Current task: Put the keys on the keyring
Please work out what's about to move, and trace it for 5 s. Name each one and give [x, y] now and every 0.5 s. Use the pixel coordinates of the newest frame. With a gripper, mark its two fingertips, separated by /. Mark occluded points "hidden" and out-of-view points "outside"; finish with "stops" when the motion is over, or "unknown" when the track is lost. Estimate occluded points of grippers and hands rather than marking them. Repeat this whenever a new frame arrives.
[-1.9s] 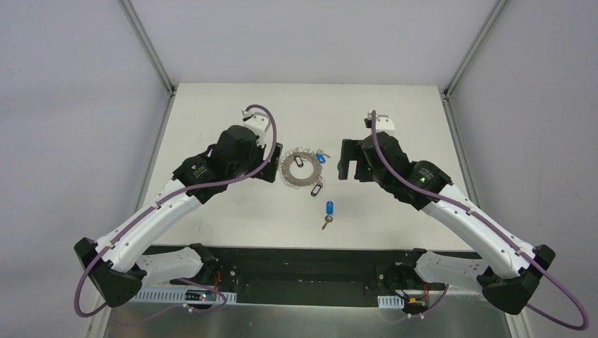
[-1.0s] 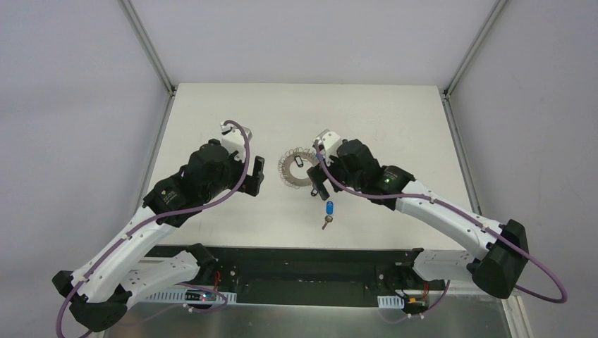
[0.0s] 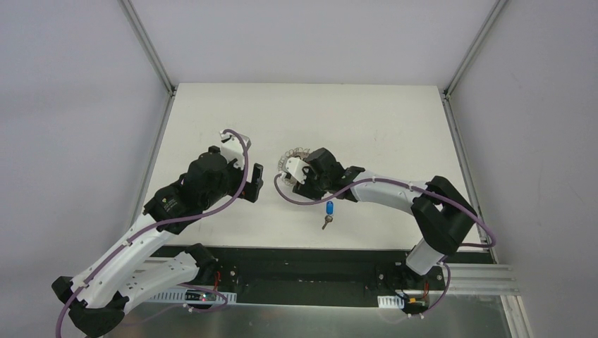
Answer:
metal keyring disc with tagged keys: [301, 168] [301, 167] [300, 166] [300, 166] [302, 188] [309, 190] [305, 217] [301, 222] [297, 224] [296, 218] [294, 223]
robot's left gripper: [234, 168]/[263, 181] [234, 168]/[262, 182] [234, 168]/[263, 181] [233, 167]/[261, 180] [235, 168]/[262, 183] [260, 173]/[278, 197] [282, 175]/[292, 197] [290, 185]/[292, 196] [292, 192]/[293, 200] [293, 198]/[293, 200] [293, 200]/[293, 201]
robot's right gripper: [307, 192]/[312, 176] [309, 188]/[313, 176] [312, 186]/[314, 179] [311, 181]/[311, 181] [308, 177]/[308, 177] [311, 184]/[311, 184] [305, 194]/[305, 194] [300, 200]/[300, 200] [295, 200]/[295, 200] stops

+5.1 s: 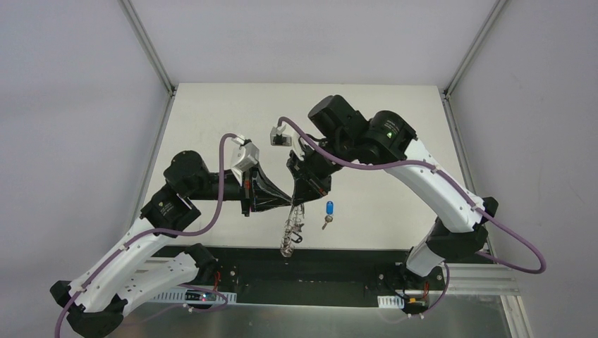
metal keyring disc with tagged keys: [293, 227] [294, 220] [293, 209] [294, 212] [288, 206] [290, 203] [290, 210] [294, 211] [294, 219] [297, 233] [291, 227]
robot's left gripper: [292, 200]/[292, 201] [293, 199]/[293, 200] [288, 194]/[288, 195] [289, 185]/[289, 186] [287, 183]/[287, 184] [288, 184]/[288, 185] [287, 185]/[287, 186] [285, 193]/[284, 205] [282, 188]/[281, 207] [288, 195]/[285, 211] [289, 204]/[286, 214]
robot's right gripper: [294, 202]/[295, 201] [301, 206]/[301, 200] [307, 210]/[308, 200] [293, 195]/[294, 185] [291, 191]/[292, 185] [290, 191]/[290, 187] [289, 191]/[289, 191] [295, 193]/[295, 193] [298, 211]/[298, 211] [299, 216]/[299, 216] [293, 214]/[293, 214]

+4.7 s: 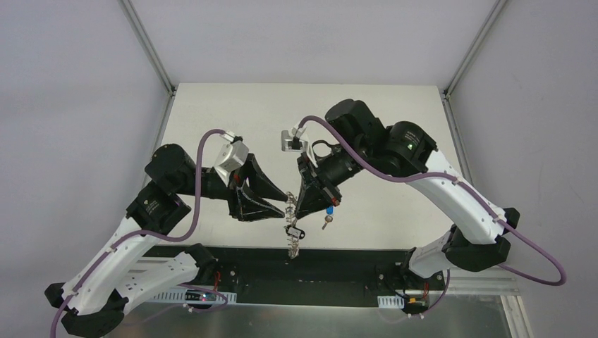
metal keyring disc with tagged keys: [292, 225] [290, 228] [290, 229] [287, 223] [285, 209] [286, 203] [277, 206] [273, 202] [274, 199] [275, 199] [279, 203]
robot's left gripper: [288, 199]/[285, 212] [290, 206]/[287, 214] [291, 209]/[291, 210] [289, 203]/[289, 204] [286, 186]/[286, 187] [279, 179]/[279, 180] [277, 179]/[277, 180] [276, 178]/[276, 179] [275, 177]/[275, 179] [276, 177]/[275, 178] [277, 183]/[277, 186]
robot's right gripper: [296, 215]/[296, 215] [293, 213]/[293, 213] [293, 212]/[293, 212] [301, 214]/[301, 204] [299, 206]/[299, 193] [286, 189]/[287, 181] [281, 185]/[282, 180] [276, 189]/[276, 184] [275, 186]/[275, 185] [275, 184]/[275, 184] [279, 189]/[279, 189]

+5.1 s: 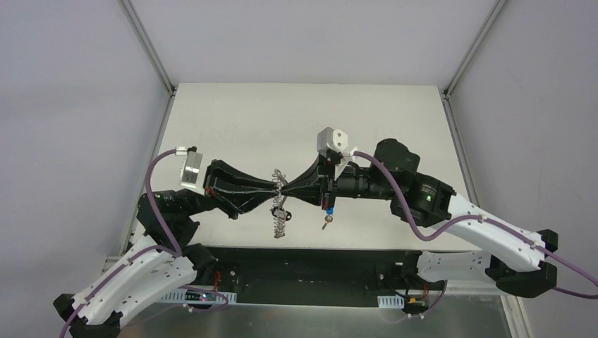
metal keyring disc with tagged keys: [279, 204] [281, 242] [282, 263] [282, 263] [282, 263] [282, 263] [283, 255] [294, 235] [303, 199] [309, 174] [309, 174]
robot's left gripper: [278, 184]/[277, 189] [279, 188]/[278, 194] [273, 179]/[276, 192] [250, 173]/[264, 183] [231, 177]/[250, 182] stops
robot's right gripper: [281, 189]/[281, 189] [285, 192]/[285, 192] [290, 203]/[292, 197] [293, 230]/[299, 213] [286, 240]/[295, 224] [284, 248]/[293, 232] [288, 237]/[288, 237] [299, 204]/[299, 204] [312, 186]/[324, 176] [306, 160]/[321, 153] [307, 147]/[316, 146]

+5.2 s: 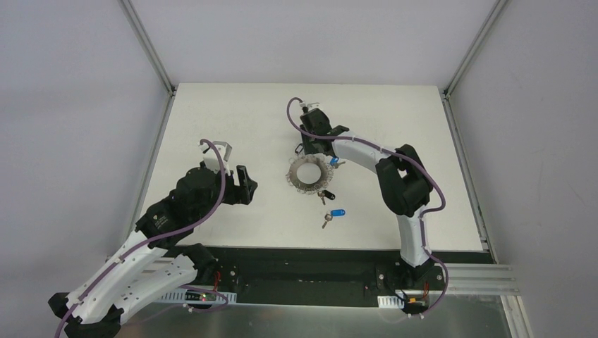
robot's right gripper: [308, 148]/[318, 146] [298, 141]/[308, 140] [300, 148]/[308, 148] [301, 157]/[310, 156] [290, 155]/[300, 152] [285, 160]/[292, 157] [291, 170]/[298, 168] [292, 165]/[298, 163] [290, 165]/[296, 164] [293, 165]/[293, 165] [297, 170]/[297, 170]

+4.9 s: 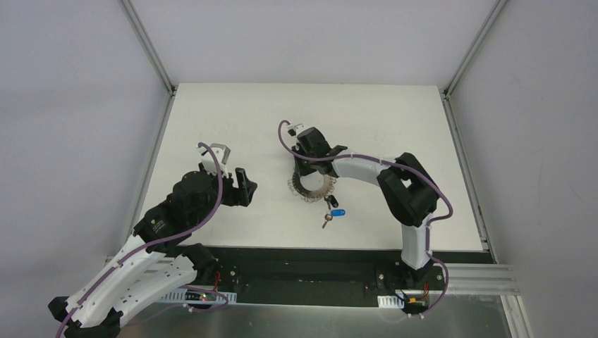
metal keyring disc with tagged keys: [312, 181] [293, 190] [298, 211] [284, 227] [292, 220] [291, 221] [288, 224] [282, 218] [281, 205] [278, 203] [276, 201]
robot's left gripper: [234, 178]/[256, 183] [247, 178]/[265, 190] [268, 181]/[278, 199] [284, 185]/[288, 203] [286, 192]/[287, 208] [287, 197]/[287, 208] [290, 200]/[290, 201] [285, 198]/[285, 199] [281, 182]/[281, 183] [277, 173]/[277, 174] [272, 173]/[272, 174]
robot's right gripper: [296, 170]/[296, 170] [298, 176]/[298, 176] [299, 195]/[299, 195] [298, 207]/[298, 207] [294, 201]/[294, 201] [289, 199]/[289, 199] [290, 201]/[290, 201] [290, 205]/[290, 198] [290, 205]/[289, 192] [283, 196]/[283, 184] [280, 183]/[281, 173]

